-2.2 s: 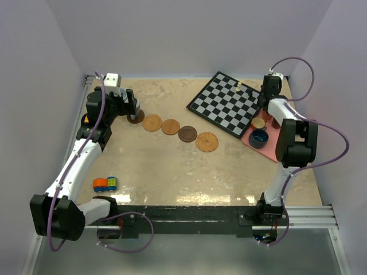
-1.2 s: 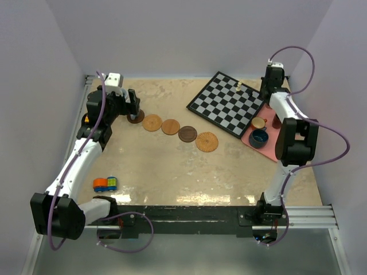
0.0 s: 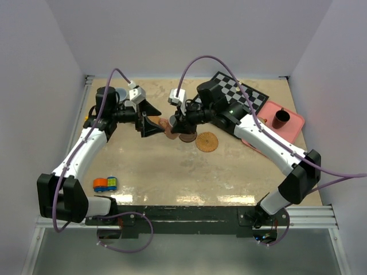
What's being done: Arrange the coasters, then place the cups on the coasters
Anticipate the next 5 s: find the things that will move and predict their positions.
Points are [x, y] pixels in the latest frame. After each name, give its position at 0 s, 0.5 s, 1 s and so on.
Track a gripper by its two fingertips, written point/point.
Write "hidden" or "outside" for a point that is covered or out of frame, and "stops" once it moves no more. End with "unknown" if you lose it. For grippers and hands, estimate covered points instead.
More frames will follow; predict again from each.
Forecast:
pink mug with white interior: [171, 128] [174, 131] [174, 135] [175, 135] [175, 134] [173, 128] [170, 118] [163, 124] [160, 125] [162, 122] [159, 113]
robot's left gripper: [161, 114]/[165, 129] [164, 122]/[164, 135] [167, 127]/[166, 136] [169, 131]/[169, 135] [169, 131]/[169, 133] [167, 126]/[167, 128] [162, 121]/[163, 122] [156, 131]/[159, 132] [154, 131]/[156, 132] [150, 124]/[168, 132] [136, 107]/[155, 117]
robot's right gripper: [172, 129]/[172, 128] [174, 134]/[174, 133] [174, 139]/[174, 138] [174, 139]/[174, 138] [174, 137]/[174, 136] [173, 134]/[178, 124] [183, 108]/[195, 100] [169, 114]/[179, 109] [164, 119]/[168, 117] [167, 116]/[167, 116] [166, 95]/[166, 95]

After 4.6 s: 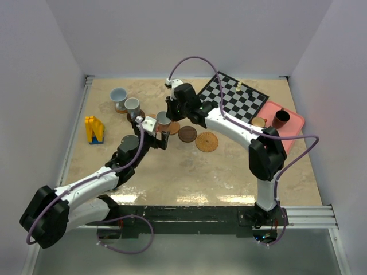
pink mug with white interior: [163, 122] [159, 112] [154, 113] [152, 117] [151, 118] [151, 120] [151, 120] [150, 119] stops
robot's left gripper: [151, 122]/[169, 131] [125, 106]/[145, 113] [118, 108]/[136, 110] [115, 108]/[133, 110] stops
robot's right gripper: [168, 115]/[169, 114] [163, 95]/[164, 95] [155, 105]/[155, 105] [152, 108]/[152, 108] [151, 109]/[152, 109] [151, 112]/[151, 111] [151, 111]/[151, 111] [150, 112]/[151, 109] [148, 112]/[151, 103] [146, 112]/[151, 101] [152, 88]/[162, 79]

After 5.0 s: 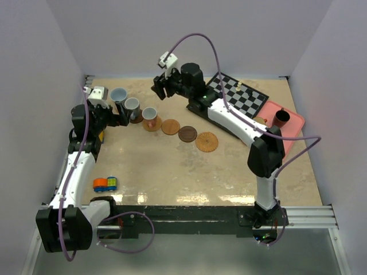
robot's left gripper: [113, 108]/[131, 110] [113, 111]/[132, 112] [131, 124]/[150, 125] [138, 128]/[156, 128] [140, 123]/[154, 124] [139, 124]/[151, 125] [139, 122]/[155, 124] [141, 105]/[160, 108] [140, 107]/[159, 112] stops
robot's right gripper: [152, 88]/[162, 79] [213, 88]/[226, 87] [221, 89]/[235, 88] [220, 93]/[233, 91] [218, 93]/[232, 92] [218, 93]/[231, 91] [221, 92]/[235, 91] [269, 86]/[282, 90] [275, 108]/[282, 110] [273, 113]/[278, 115] [278, 108]/[279, 109]

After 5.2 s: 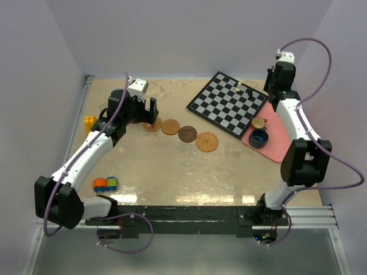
dark metallic mug: hidden [192, 100] [182, 121] [175, 135] [176, 135] [177, 136] [176, 133] [176, 130] [176, 129] [176, 127] [174, 118]
robot's left gripper: [140, 106]/[158, 112] [152, 103]/[160, 115] [162, 115]/[164, 130] [166, 126]/[168, 135] [170, 131]/[171, 133] [170, 132]/[170, 134] [169, 129]/[170, 131] [170, 131]/[171, 133] [168, 129]/[169, 131] [168, 131]/[170, 133] [164, 122]/[177, 138]
robot's right gripper: [270, 83]/[271, 83] [193, 99]/[193, 98] [173, 134]/[174, 134] [173, 137]/[173, 136] [174, 137]/[174, 137] [174, 138]/[174, 138] [178, 134]/[183, 124] [187, 116]/[194, 111] [180, 124]/[187, 120] [179, 124]/[179, 124] [178, 105]/[178, 105]

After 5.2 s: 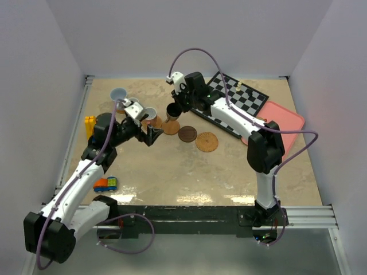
dark metallic mug: [173, 112] [173, 118] [172, 122] stops
robot's left gripper: [149, 115]/[163, 130] [134, 112]/[150, 122] stops
robot's right gripper: [176, 106]/[177, 106] [174, 112]/[175, 112] [172, 116]/[172, 116] [171, 116]/[171, 116] [170, 117]/[171, 115] [168, 117]/[171, 109] [165, 101]/[171, 91] [176, 108]/[186, 105] [171, 119]/[179, 116] [173, 117]/[178, 115] [175, 116]/[177, 115]

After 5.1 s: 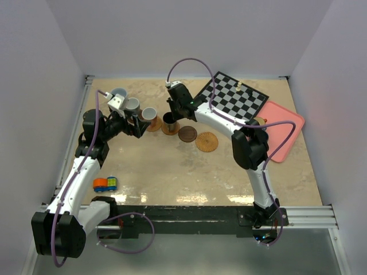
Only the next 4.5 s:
robot's right gripper: [175, 115]/[177, 115] [176, 115]/[176, 115] [174, 115]/[174, 115] [175, 114]/[175, 113] [175, 114]/[175, 113] [175, 115]/[177, 113] [171, 117]/[181, 110] [185, 87]/[201, 81] [244, 118]/[257, 121] [247, 125]/[256, 129]

